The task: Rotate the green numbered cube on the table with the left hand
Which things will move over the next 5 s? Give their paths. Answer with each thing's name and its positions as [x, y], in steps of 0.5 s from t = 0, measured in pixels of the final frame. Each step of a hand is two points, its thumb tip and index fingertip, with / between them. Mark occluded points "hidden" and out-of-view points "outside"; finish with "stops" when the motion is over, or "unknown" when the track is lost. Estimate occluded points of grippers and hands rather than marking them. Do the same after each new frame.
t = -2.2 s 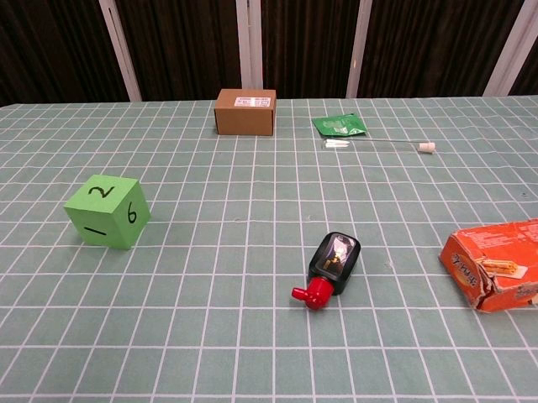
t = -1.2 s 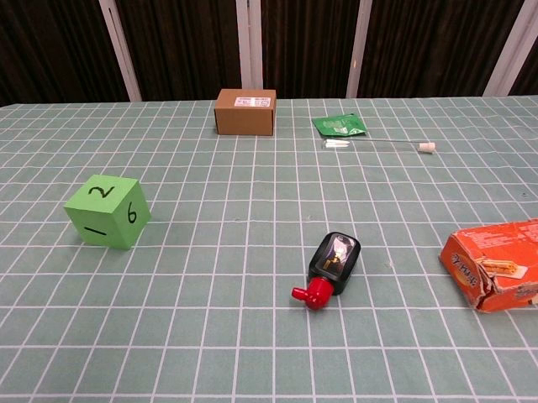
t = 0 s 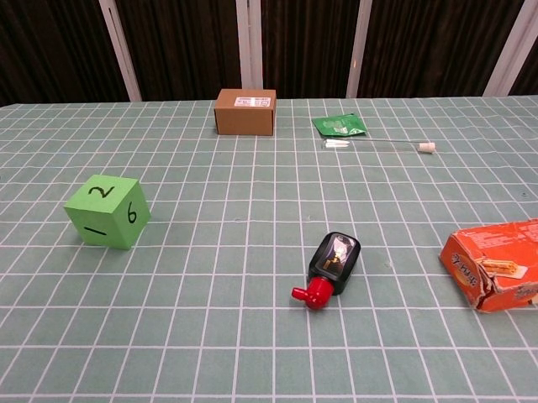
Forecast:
green numbered cube: [108, 212] [111, 212] [119, 212] [151, 211] [177, 206] [190, 203] [193, 200] [189, 193] [185, 184] [171, 180] [164, 180]
left robot hand: outside [8, 227]/[41, 193] [21, 241]/[83, 207] [59, 253]/[125, 224] [103, 252]/[165, 225] [146, 241]/[199, 213] [170, 232]/[218, 204] [175, 214]/[217, 186] [178, 193]/[212, 166] [161, 185]/[189, 160] [146, 165]/[174, 136]

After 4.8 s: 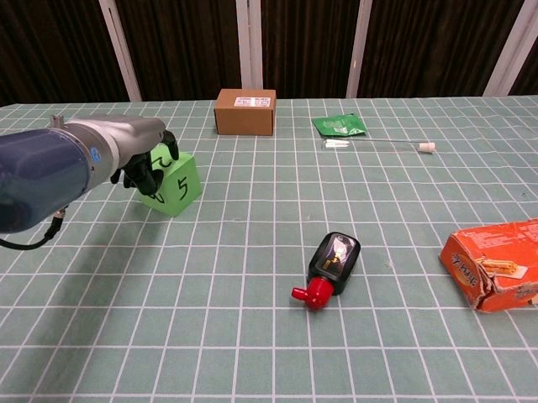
green numbered cube: [166, 180] [161, 180] [161, 180] [161, 180] [161, 180] [175, 183] [184, 186] stops
left robot hand: [150, 185]/[176, 159] [141, 134]/[172, 102] [32, 154]/[92, 114] [24, 188]/[80, 152] [82, 197]/[128, 163] [101, 211]/[144, 172] [109, 222]/[154, 181] [110, 230]/[157, 189] [109, 233]/[159, 193] outside outside

